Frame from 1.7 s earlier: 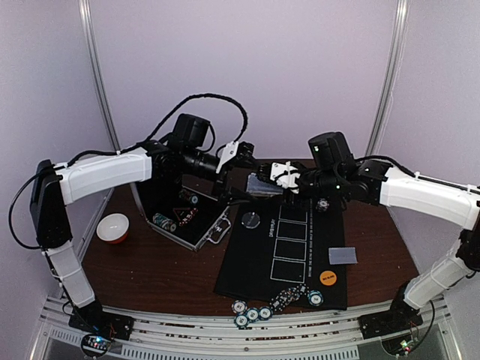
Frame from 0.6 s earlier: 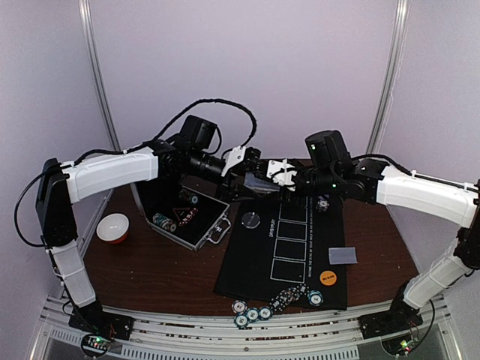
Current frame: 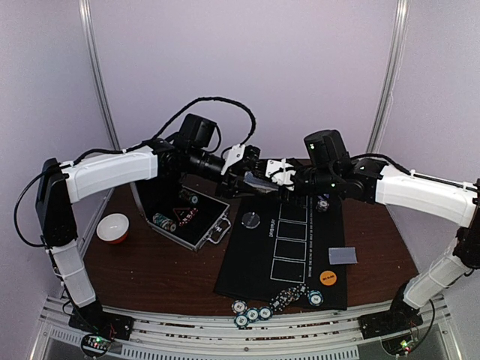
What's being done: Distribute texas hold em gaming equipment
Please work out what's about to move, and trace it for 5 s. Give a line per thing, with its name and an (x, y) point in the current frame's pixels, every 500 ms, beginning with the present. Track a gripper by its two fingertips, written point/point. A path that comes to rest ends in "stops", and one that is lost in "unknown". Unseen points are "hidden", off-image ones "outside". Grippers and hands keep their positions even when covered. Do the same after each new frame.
right gripper: (263, 182)/(263, 188) (263, 181)/(263, 189) (263, 181)/(263, 189) (264, 178)/(263, 191) (266, 174)/(264, 193) (268, 170)/(264, 195) (272, 168)/(268, 197) (288, 157)/(279, 188) (298, 147)/(289, 172) (278, 165)/(282, 183) (263, 168)/(271, 187)

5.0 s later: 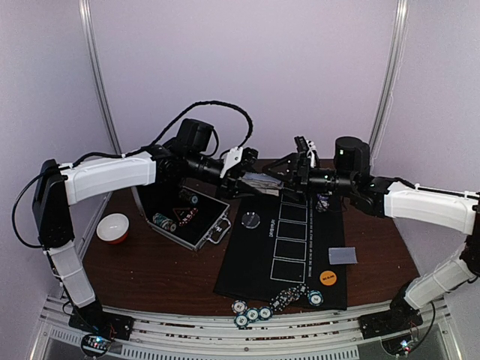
deck of playing cards: (263, 183) (262, 183) (260, 185) (257, 188) (253, 191) stops
left gripper: (259, 192)/(259, 183) (258, 193)/(259, 183) (257, 198)/(259, 180) (256, 206)/(260, 176) (258, 212)/(264, 178) stops
right gripper: (263, 168)/(271, 187) (261, 173)/(268, 186) (259, 178)/(264, 185) (257, 182)/(259, 185) (254, 184)/(255, 187) (252, 185)/(254, 188) (251, 184)/(253, 187) (251, 185)/(252, 188) (251, 185)/(253, 188) (255, 183)/(256, 187) (259, 179)/(259, 184)

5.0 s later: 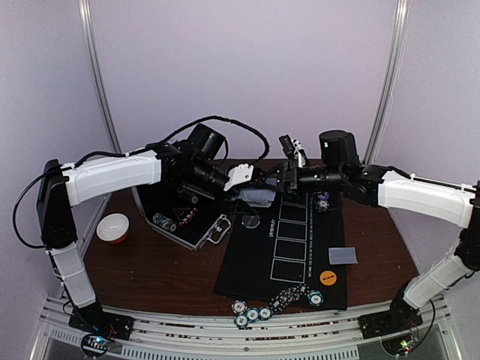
blue-backed playing card: (257, 190) (258, 190) (258, 189) (258, 189) (259, 189) (270, 178) (315, 150) (334, 182) (343, 198) (340, 198) (338, 199)
right gripper: (259, 179)/(259, 184) (264, 170)/(265, 175) (274, 172)/(276, 175) (273, 176)/(274, 178) (272, 179)/(273, 182) (285, 168)/(286, 170) (328, 143)/(329, 145) (344, 174)/(345, 175) (351, 190)/(352, 191) (348, 192)/(351, 194) (346, 187)/(350, 190)

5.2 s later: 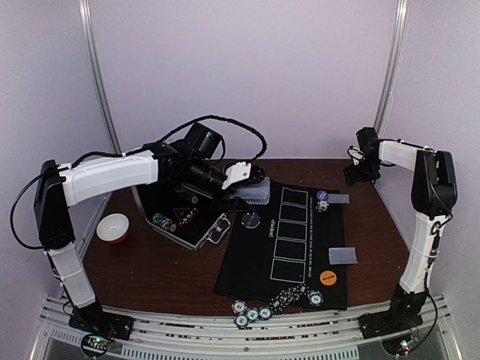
blue-backed playing card: hidden hidden hidden hidden hidden (253, 191) (257, 190) (260, 187) (277, 178) (329, 199) (337, 238)
right gripper: (346, 182)/(350, 186) (302, 150)/(306, 153) (265, 180)/(269, 183) (254, 186)/(258, 189) (258, 186)/(261, 189) (263, 187)/(263, 189) (267, 183)/(268, 186) (271, 179)/(272, 181) (288, 169)/(288, 172) (337, 191)/(338, 194) (343, 229)/(344, 230)

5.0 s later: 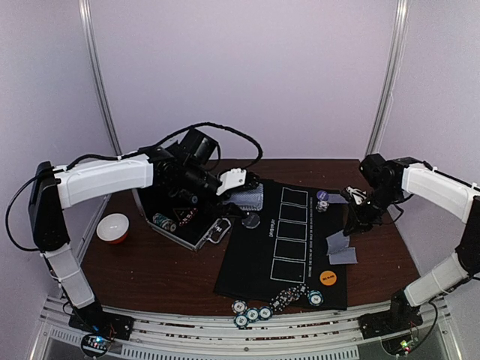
blue-backed playing card: (337, 242) (336, 249) (334, 254) stops
right gripper: (343, 232)/(345, 234) (342, 240)/(343, 242) (340, 245)/(342, 246) (340, 239)/(346, 241) (304, 181)/(308, 183) (258, 189)/(263, 191) (250, 192)/(252, 195) (255, 192)/(256, 195) (250, 192)/(252, 195) (246, 193)/(249, 196) (253, 196)/(254, 199)

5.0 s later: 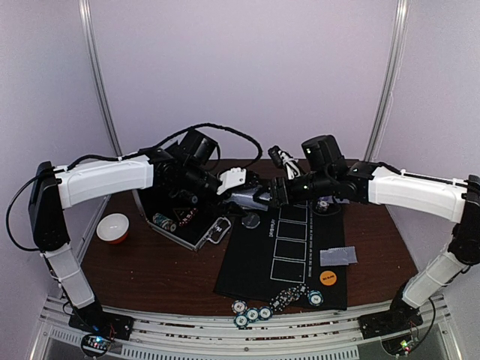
blue-backed playing card: (251, 198) (253, 197) (260, 196) (268, 186) (324, 161) (334, 175) (340, 187) (338, 195) stops
right gripper: (253, 196)/(253, 199) (256, 192)/(256, 194) (265, 190)/(265, 192) (273, 180)/(273, 183) (327, 156)/(329, 158) (336, 169)/(338, 171) (342, 181)/(343, 183) (341, 191)/(343, 193) (340, 190)/(344, 191) (325, 169)/(331, 173) (310, 148)/(316, 155)

